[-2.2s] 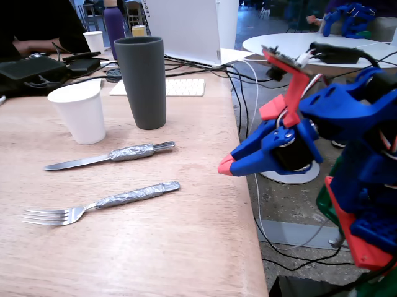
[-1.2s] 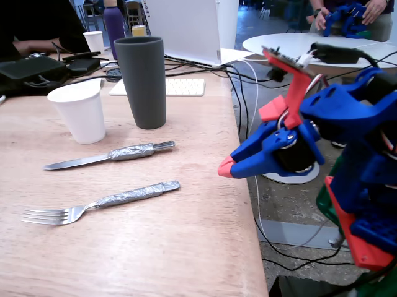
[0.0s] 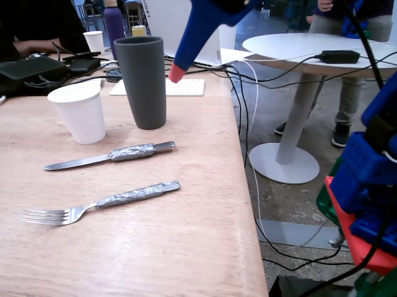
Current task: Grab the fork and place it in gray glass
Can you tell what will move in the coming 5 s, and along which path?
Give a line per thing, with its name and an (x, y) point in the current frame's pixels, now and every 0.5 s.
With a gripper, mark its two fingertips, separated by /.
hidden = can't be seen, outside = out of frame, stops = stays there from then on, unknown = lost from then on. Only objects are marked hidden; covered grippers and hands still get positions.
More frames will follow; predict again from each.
silver fork with taped handle: (103, 203) (103, 203) (103, 203) (103, 203) (103, 203) (103, 203) (103, 203) (103, 202) (104, 200) (105, 198) (110, 159)
gripper: (179, 86)/(179, 86) (150, 115)/(150, 115) (125, 176)/(125, 176) (119, 166)/(119, 166) (114, 181)/(114, 181) (109, 203)/(111, 225) (126, 190)/(126, 209) (126, 191)/(128, 220) (125, 196)/(126, 218) (124, 196)/(125, 200) (129, 154)/(130, 159)

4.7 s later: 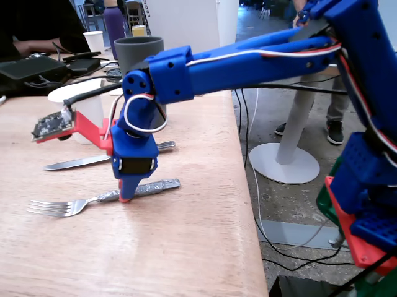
silver fork with taped handle: (105, 197) (113, 134) (127, 61) (140, 12) (142, 8) (142, 6) (133, 12) (136, 31) (150, 68) stops
gripper: (125, 195)/(125, 199) (148, 125)/(149, 129) (160, 87)/(159, 91) outside outside outside outside (120, 17)/(116, 19) (114, 16)/(102, 20) outside/(103, 0) (172, 53)/(163, 56)

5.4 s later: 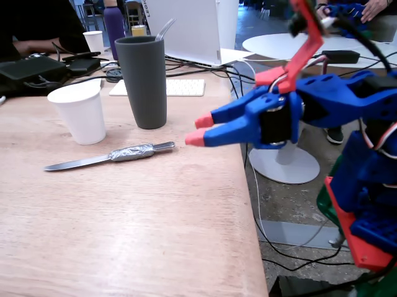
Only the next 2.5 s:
gripper: (193, 128)/(189, 137) (219, 163)/(217, 174) (221, 162)/(221, 162) stops

